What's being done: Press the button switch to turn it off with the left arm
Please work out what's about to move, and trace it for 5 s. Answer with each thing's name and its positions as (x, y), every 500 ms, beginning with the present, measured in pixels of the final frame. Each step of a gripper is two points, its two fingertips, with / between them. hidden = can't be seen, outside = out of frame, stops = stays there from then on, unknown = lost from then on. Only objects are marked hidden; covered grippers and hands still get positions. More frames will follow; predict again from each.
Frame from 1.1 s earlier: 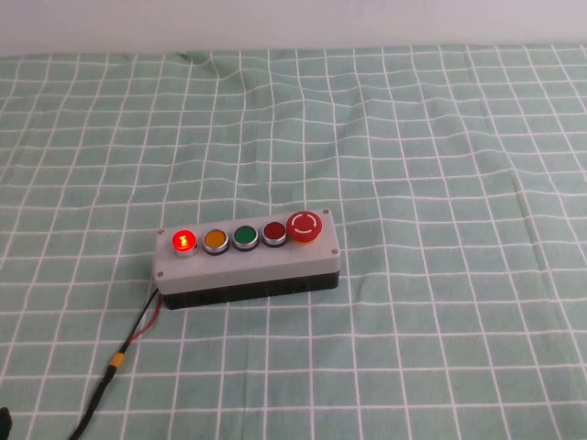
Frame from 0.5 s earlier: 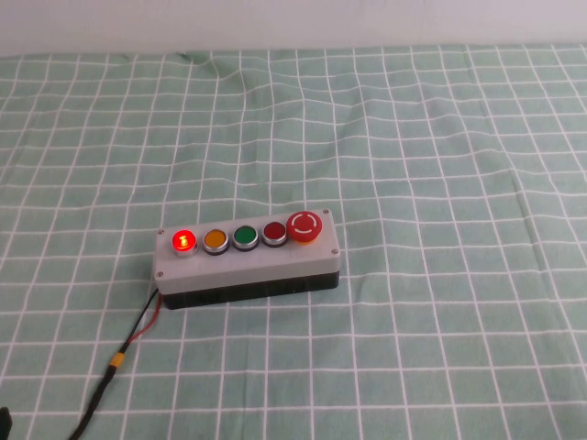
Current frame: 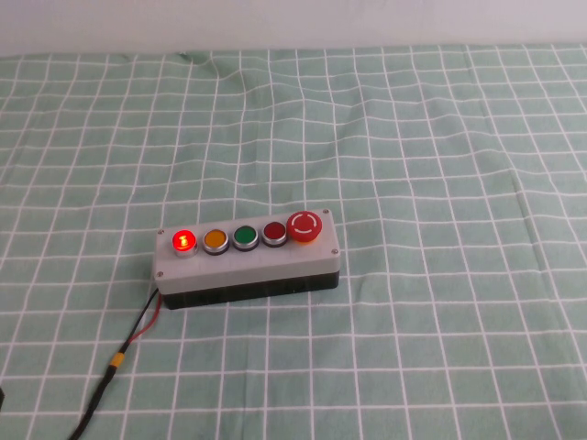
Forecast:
robot's left gripper: outside outside outside outside outside (80, 147)/(80, 147) (177, 227)/(177, 227) (184, 242)/(184, 242) (157, 133)/(157, 133) outside outside

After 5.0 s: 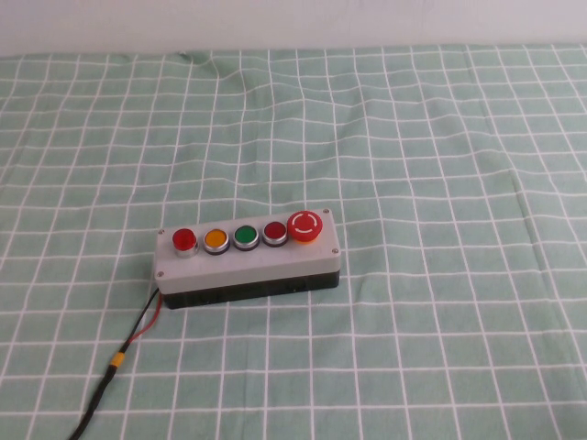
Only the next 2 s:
robot's left gripper: outside outside outside (28, 418)/(28, 418) (30, 425)/(30, 425)

